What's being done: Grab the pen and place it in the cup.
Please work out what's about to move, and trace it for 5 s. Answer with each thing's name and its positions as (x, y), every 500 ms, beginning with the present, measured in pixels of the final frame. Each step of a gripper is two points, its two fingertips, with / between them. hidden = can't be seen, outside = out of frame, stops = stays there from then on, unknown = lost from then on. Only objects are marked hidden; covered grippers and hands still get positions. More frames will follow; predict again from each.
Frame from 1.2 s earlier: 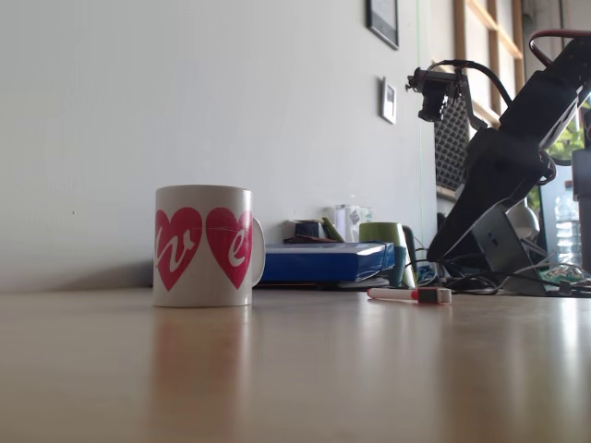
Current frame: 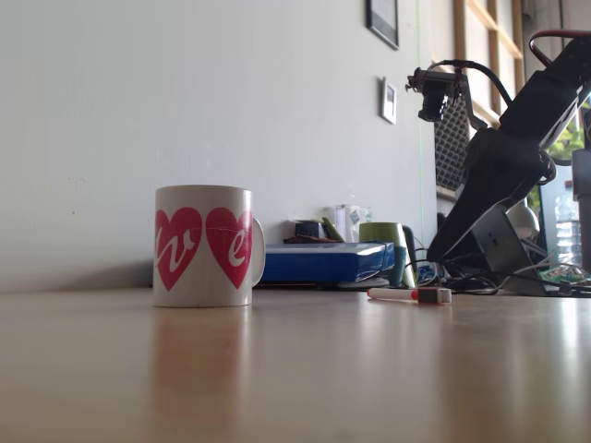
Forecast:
gripper: (423, 255)/(423, 255) (423, 255)/(423, 255) (422, 255)/(422, 255) (415, 249)/(415, 249) (380, 187)/(380, 187) (370, 203)/(401, 207) (357, 241)/(397, 246) (374, 274)/(421, 278) (372, 297)/(419, 300) (373, 303)/(420, 305) (372, 308)/(420, 308)

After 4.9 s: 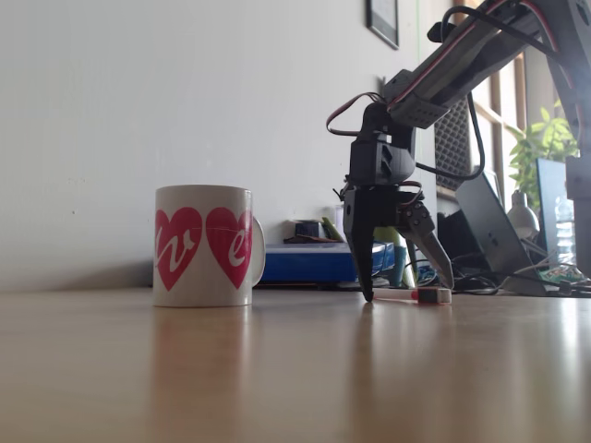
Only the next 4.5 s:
red and white marker pen: (410, 295) (410, 295) (391, 246) (367, 183) (344, 121) (296, 70) (252, 42) (226, 83) (219, 115) (214, 141)
gripper: (373, 307)/(421, 307) (368, 308)/(399, 308) (364, 304)/(368, 304) (357, 262)/(361, 262) (322, 105)/(325, 106) (282, 39)/(285, 40) (238, 2)/(241, 4) (204, 62)/(207, 63) (202, 103)/(205, 104) (198, 109)/(214, 112)

